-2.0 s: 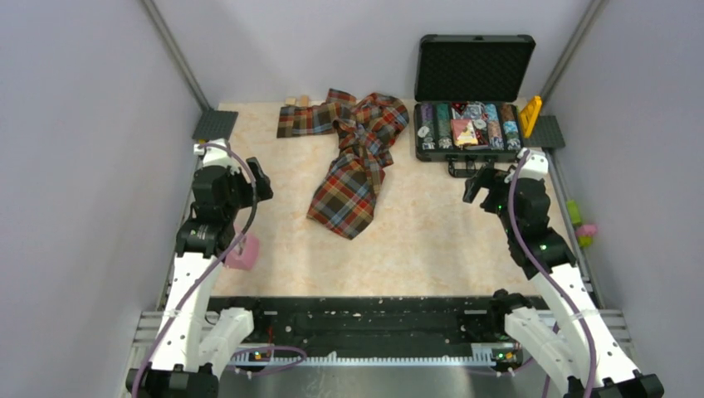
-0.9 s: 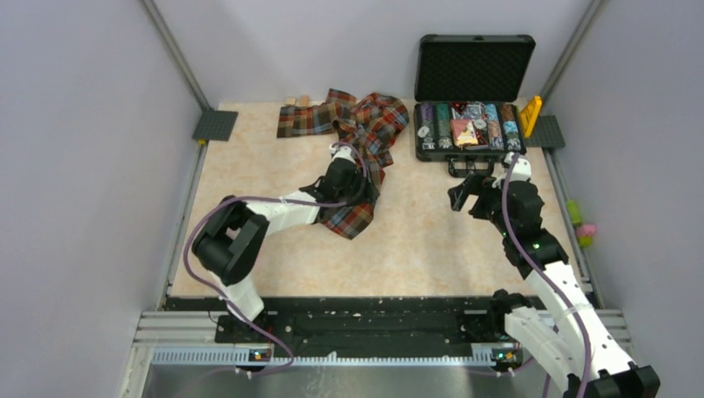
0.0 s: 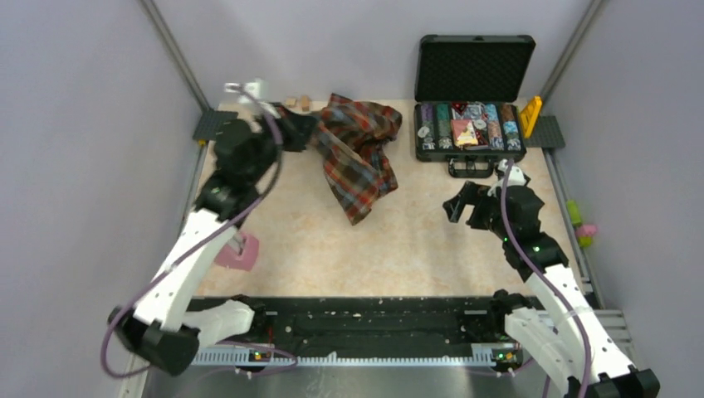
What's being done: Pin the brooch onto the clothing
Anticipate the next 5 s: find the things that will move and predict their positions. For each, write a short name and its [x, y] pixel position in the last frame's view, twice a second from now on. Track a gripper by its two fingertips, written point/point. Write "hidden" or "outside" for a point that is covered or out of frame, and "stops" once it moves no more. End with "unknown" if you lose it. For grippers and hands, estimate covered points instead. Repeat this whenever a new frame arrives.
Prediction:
plaid shirt: [354, 150] [331, 201] [327, 212] [327, 212] [328, 130] [330, 76] [324, 131] [340, 105] [351, 164] [359, 206] [360, 207]
robot's left gripper: [319, 117]/[319, 117] [298, 184]/[298, 184] [294, 189]/[294, 189] [296, 188]/[296, 188] [256, 98]/[256, 98] outside [214, 18]/[214, 18] [226, 18]/[226, 18] [249, 158]/[249, 158] [252, 237]/[273, 220] [241, 219]/[264, 204]
robot's right gripper: [445, 203]/[473, 208] [407, 225]/[429, 225] [384, 225]/[399, 223] [375, 230]/[375, 230] [420, 74]/[420, 74] outside outside outside [483, 133]/[483, 133] [478, 206]/[492, 219] [467, 202]/[486, 212]

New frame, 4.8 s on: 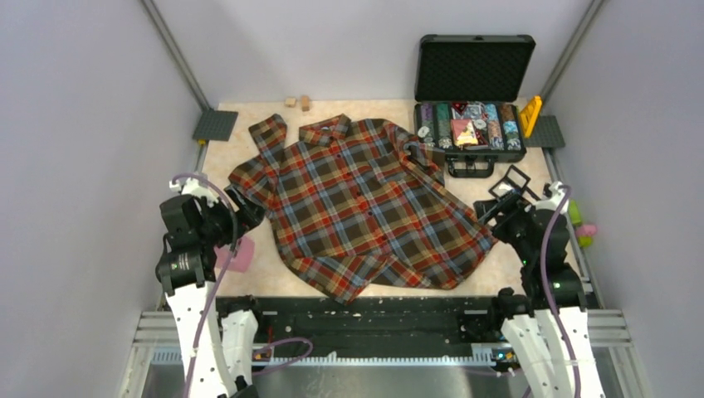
robot's left gripper: [241, 225]/[265, 209] [245, 202]/[268, 188] [263, 162]/[285, 152] [257, 164]/[271, 157] [260, 160]/[269, 155] [261, 157]/[268, 153] [262, 158]/[267, 155] [264, 156]/[264, 156] [213, 174]/[213, 174] [189, 215]/[189, 215] [179, 209]/[193, 189]
robot's right gripper: [477, 202]/[495, 215] [446, 208]/[465, 212] [415, 229]/[432, 227] [419, 231]/[433, 229] [420, 236]/[432, 235] [420, 238]/[430, 237] [420, 238]/[430, 237] [420, 238]/[429, 237] [420, 237]/[429, 236] [419, 239]/[428, 238] [415, 243]/[429, 240]

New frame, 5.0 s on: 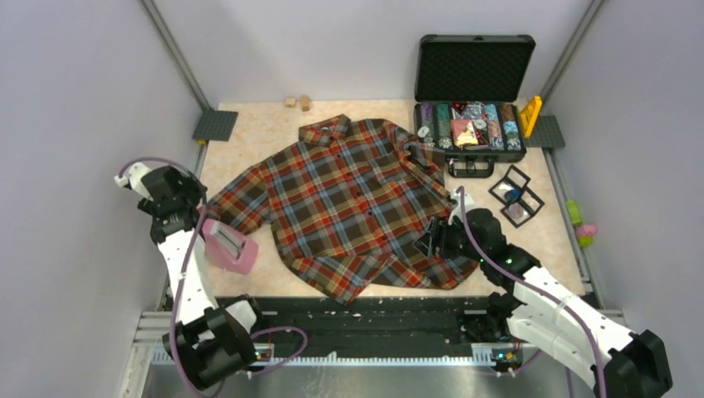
plaid shirt: [356, 209] [356, 209] [356, 209] [356, 209] [356, 209] [356, 210] [354, 216] [351, 223] stops
robot's left gripper: [178, 208]/[194, 187] [217, 157]/[242, 143] [285, 173]/[307, 164] [295, 176]/[316, 168] [295, 176]/[316, 168] [295, 176]/[316, 168] [295, 177]/[316, 168] [294, 177]/[315, 169] [288, 178]/[310, 169] stops
robot's right gripper: [414, 243]/[428, 241] [375, 271]/[385, 263] [336, 292]/[345, 282] [333, 301]/[343, 288] [337, 294]/[342, 288] [335, 300]/[335, 300] [304, 309]/[304, 309] [301, 304]/[317, 286] [350, 233]/[371, 222] [360, 234]/[373, 227] [359, 234]/[364, 231]

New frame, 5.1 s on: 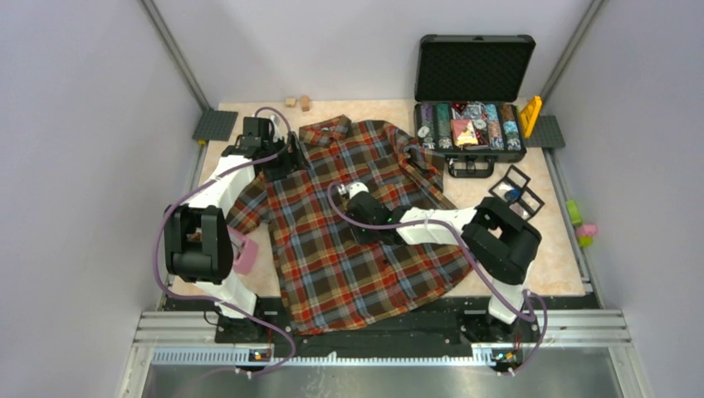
robot's left gripper: [288, 175]/[310, 167] [287, 175]/[309, 166] [282, 174]/[304, 165] [282, 176]/[304, 167] [282, 176]/[304, 166] [283, 176]/[304, 166] [281, 174]/[303, 165] [269, 173]/[293, 167] stops
robot's right gripper: [355, 238]/[360, 235] [343, 247]/[350, 243] [375, 179]/[397, 173] [399, 164]/[420, 160] [414, 160]/[414, 160] [445, 154]/[448, 154] [439, 152]/[457, 153] [483, 178]/[501, 184] [502, 189]/[514, 198] [506, 188]/[515, 198] [509, 192]/[516, 201]

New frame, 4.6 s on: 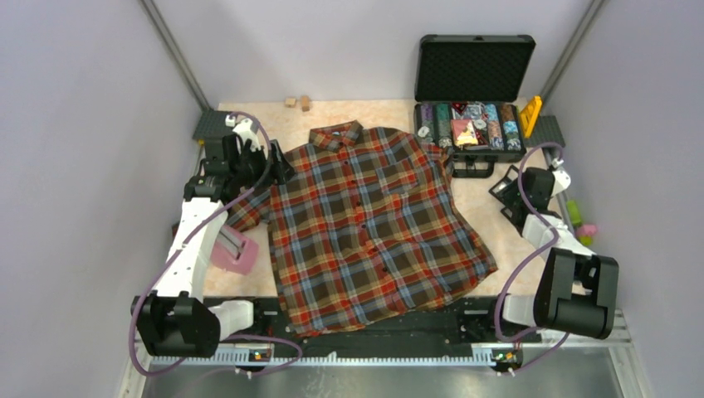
round blue and white brooch: hidden hidden hidden hidden hidden hidden [480, 165] [447, 179] [404, 205] [398, 213] [395, 216]
robot's left gripper: [272, 176]/[296, 172] [272, 176]/[296, 172] [272, 176]/[296, 173] [272, 178]/[296, 175] [272, 179]/[296, 175] [271, 179]/[295, 175] [281, 181]/[304, 181] [342, 201]/[363, 218] [372, 225]/[391, 247] [382, 220]/[401, 240] [387, 221]/[400, 233]
robot's right gripper: [506, 191]/[515, 201] [508, 194]/[515, 203] [508, 195]/[513, 202] [509, 194]/[513, 200] [512, 191]/[515, 195] [514, 192]/[514, 192] [511, 173]/[511, 173] [441, 177]/[441, 177] [405, 207]/[405, 207] [399, 216]/[399, 216] [396, 219]/[396, 219]

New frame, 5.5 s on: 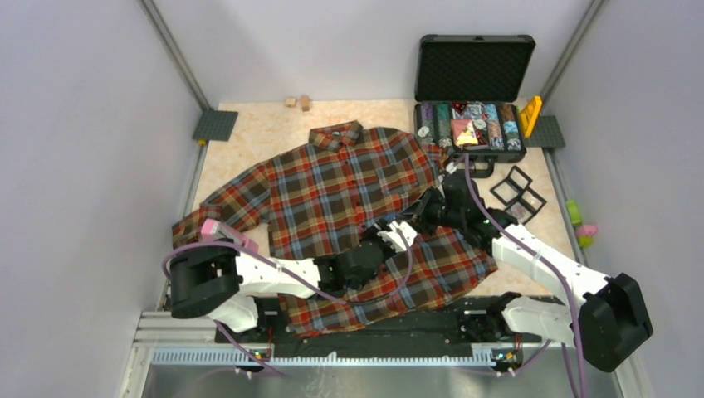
round blue and white brooch: [393, 218] [391, 219] hidden [374, 231] [369, 227] [367, 225] [368, 227] [370, 223] [382, 236] [379, 240] [376, 245]
robot's left gripper: [386, 220]/[395, 229] [389, 223]/[389, 223] [378, 225]/[378, 225] [375, 238]/[375, 238] [371, 231]/[371, 231] [370, 229]/[370, 229] [372, 233]/[372, 233] [361, 211]/[373, 223] [367, 227]/[372, 244] [372, 242]/[373, 254] [373, 248]/[373, 252]
robot's right gripper: [394, 221]/[394, 221] [390, 220]/[392, 221] [401, 197]/[411, 205] [394, 219]/[398, 214] [383, 229]/[382, 225] [377, 228]/[377, 225] [374, 227]/[374, 227] [374, 219]/[374, 219] [387, 235]/[387, 235] [380, 244]/[380, 244] [378, 243]/[378, 243]

